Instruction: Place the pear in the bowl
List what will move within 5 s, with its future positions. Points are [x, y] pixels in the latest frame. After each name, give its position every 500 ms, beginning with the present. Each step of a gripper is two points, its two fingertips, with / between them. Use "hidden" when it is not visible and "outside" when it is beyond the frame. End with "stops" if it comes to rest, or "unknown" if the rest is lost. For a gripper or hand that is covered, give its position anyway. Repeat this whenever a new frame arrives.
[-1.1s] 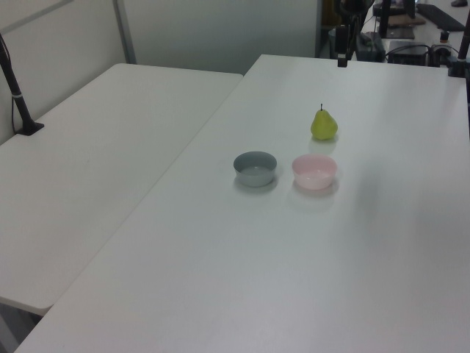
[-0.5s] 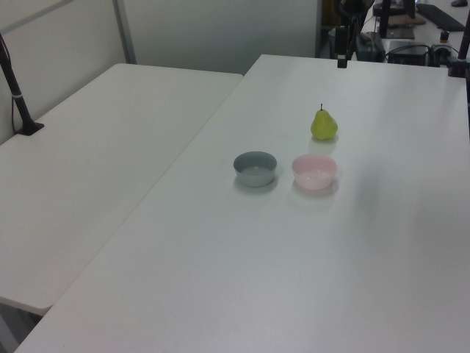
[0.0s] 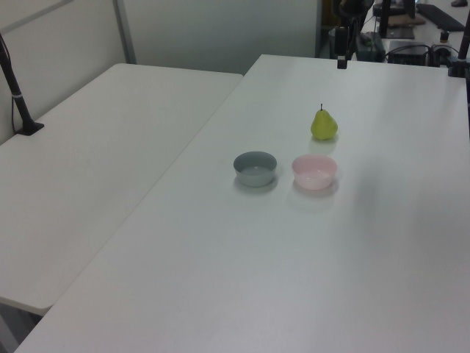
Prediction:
green pear: [324, 126] [324, 126] [324, 126] [324, 126] [324, 126] [323, 124] [323, 111] [328, 80] [329, 61] [316, 81] [322, 96]
gripper: [351, 53]/[343, 68] [348, 57]/[342, 72] [341, 66]/[335, 80] [336, 98]/[330, 114] [330, 115]/[325, 131] [328, 122]/[324, 135] [328, 109]/[323, 122] [338, 64]/[333, 77] [335, 58]/[330, 69] [318, 80]/[315, 94] [328, 92]/[326, 107]

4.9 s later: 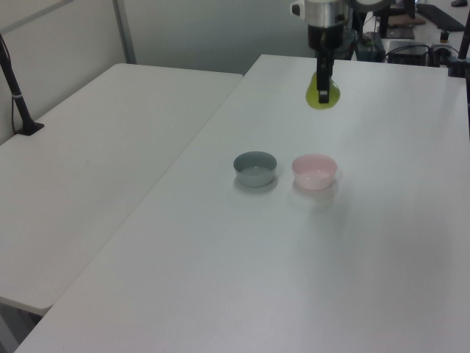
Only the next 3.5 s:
green pear: [322, 91] [322, 125] [317, 146] [314, 159] [314, 164] stops
gripper: [326, 88]/[324, 102] [326, 122]/[324, 137] [320, 144]/[318, 159] [316, 155]/[314, 170] [317, 157]/[315, 174] [316, 153]/[313, 172] [319, 119]/[315, 138] [351, 65]/[344, 80]

